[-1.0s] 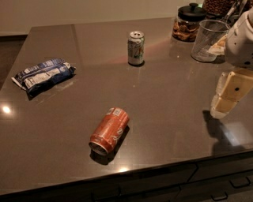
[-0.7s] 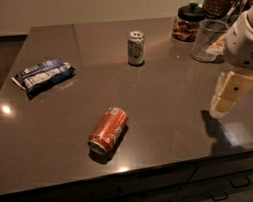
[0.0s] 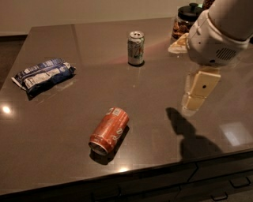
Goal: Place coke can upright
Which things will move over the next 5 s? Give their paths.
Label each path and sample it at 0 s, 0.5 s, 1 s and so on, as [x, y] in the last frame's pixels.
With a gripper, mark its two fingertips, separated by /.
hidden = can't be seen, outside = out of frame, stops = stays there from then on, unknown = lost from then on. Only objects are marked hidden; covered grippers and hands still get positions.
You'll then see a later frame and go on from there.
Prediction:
red coke can: [109, 131] [109, 131] [109, 131] [109, 131] [109, 131] [109, 131] [109, 130] [109, 122] [113, 107] [113, 104] [110, 101]
robot gripper: [169, 50]/[187, 114] [133, 59]/[164, 124] [98, 75]/[143, 138] [90, 90]/[139, 147] [81, 106]/[134, 156] [76, 120]/[128, 163] [82, 128]/[118, 158] [88, 125]/[110, 147] [92, 103]/[108, 125] [93, 96]/[103, 116] [92, 88]/[96, 108]

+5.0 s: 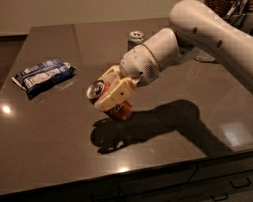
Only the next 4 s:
red coke can: [110, 101] [106, 99] [101, 99] [97, 96] [93, 94] [90, 95] [87, 95] [86, 97] [85, 98]
robot gripper: [92, 88]/[96, 108] [92, 82]/[90, 101] [89, 79]/[83, 96] [88, 77]/[80, 92] [88, 74]/[77, 88] [86, 75]/[74, 90] [84, 76]/[71, 93] [83, 76]/[69, 95] [82, 76]/[67, 97]

